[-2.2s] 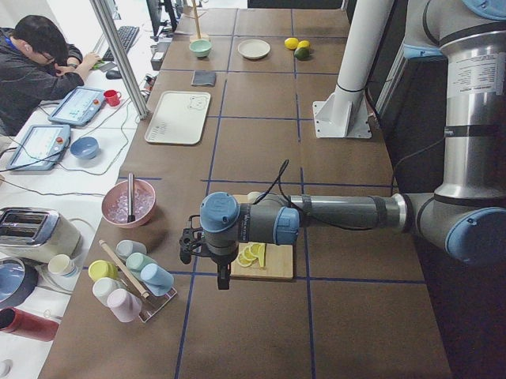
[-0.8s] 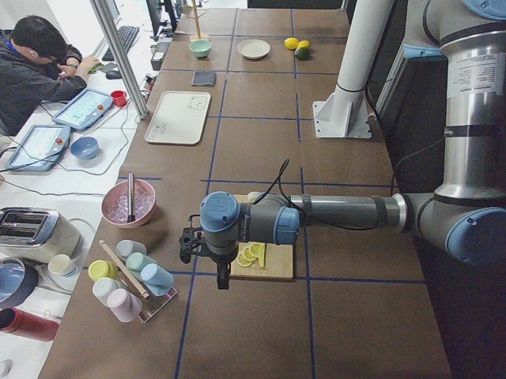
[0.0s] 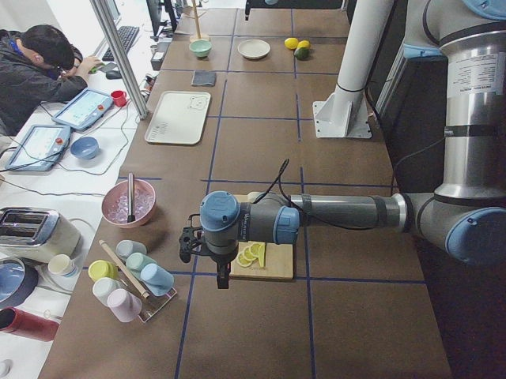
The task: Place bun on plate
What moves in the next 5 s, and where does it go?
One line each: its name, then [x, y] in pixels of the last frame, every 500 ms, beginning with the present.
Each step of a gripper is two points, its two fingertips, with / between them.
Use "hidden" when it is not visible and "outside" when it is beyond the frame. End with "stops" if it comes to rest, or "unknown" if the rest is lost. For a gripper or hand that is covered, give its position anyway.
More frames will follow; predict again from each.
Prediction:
round cream plate: [254, 49] [254, 49] [254, 49] [254, 49] [254, 49] [248, 47] [240, 45] [235, 52] [234, 84] [237, 100] [243, 106]
robot's right gripper: [247, 22]/[248, 16] [250, 36]/[251, 31] [254, 42]/[255, 37] [256, 44]/[256, 39] [256, 44]/[256, 42] [257, 41]/[257, 41] [249, 33]/[249, 33] [234, 45]/[234, 44] [236, 79]/[236, 78] [246, 99]/[246, 99] [253, 100]/[253, 100]

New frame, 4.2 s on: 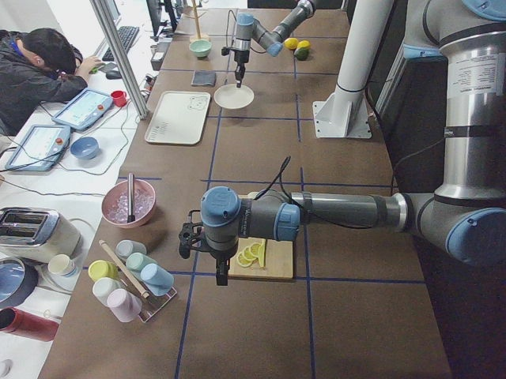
round cream plate: [234, 96] [240, 102] [245, 108] [251, 114] stops
robot's left gripper: [224, 279]/[226, 250] [224, 280]/[226, 250] [224, 280]/[226, 251] [223, 279]/[225, 250] [217, 260]/[220, 232] [229, 207]/[231, 184] [242, 196]/[242, 176] [249, 201]/[247, 182] [255, 203]/[254, 185] [256, 207]/[255, 189] [256, 208]/[256, 191]
robot's right gripper: [239, 89]/[239, 89] [249, 100]/[249, 100] [255, 101]/[255, 101] [255, 102]/[256, 100] [250, 88]/[254, 84] [242, 67]/[243, 60] [240, 43]/[238, 36] [245, 23]/[242, 16] [250, 17]/[247, 11] stops

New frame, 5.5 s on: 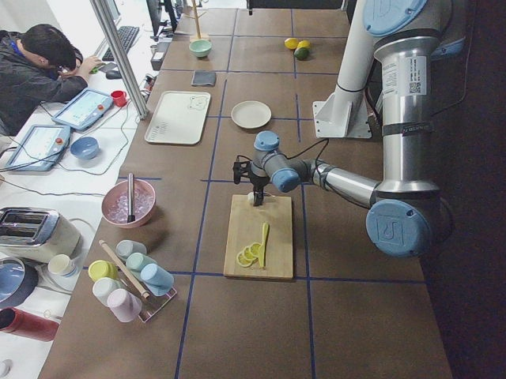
small white bun: [255, 198] [255, 198] [255, 198] [253, 190] [249, 172] [247, 153] [251, 135] [256, 116] stops
robot's left gripper: [257, 206]/[256, 191] [256, 204]/[256, 194] [256, 204]/[256, 196] [256, 201]/[256, 195] [254, 187]/[253, 183] [247, 152]/[246, 147] [253, 120]/[252, 117] [256, 113]/[255, 109] [258, 113]/[257, 109] [254, 116]/[253, 112] [254, 118]/[253, 108]
robot's right gripper: [251, 16]/[249, 10] [251, 16]/[249, 10] [251, 16]/[249, 10] [250, 14]/[248, 9] [251, 11]/[249, 5] [256, 9]/[254, 3] stops

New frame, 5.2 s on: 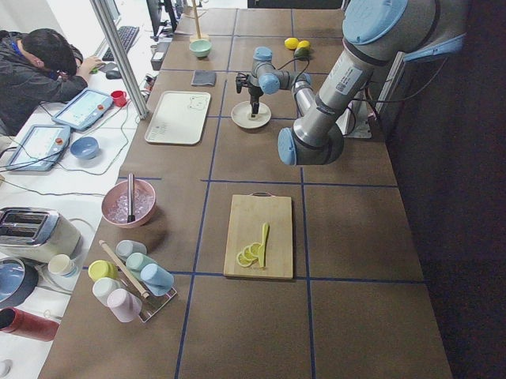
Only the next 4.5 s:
robot's left gripper: [253, 118]/[253, 106] [246, 114]/[246, 102] [231, 138]/[235, 125] [208, 185]/[217, 167] [204, 255]/[213, 229] [221, 280]/[227, 252] [227, 285]/[232, 256] stops

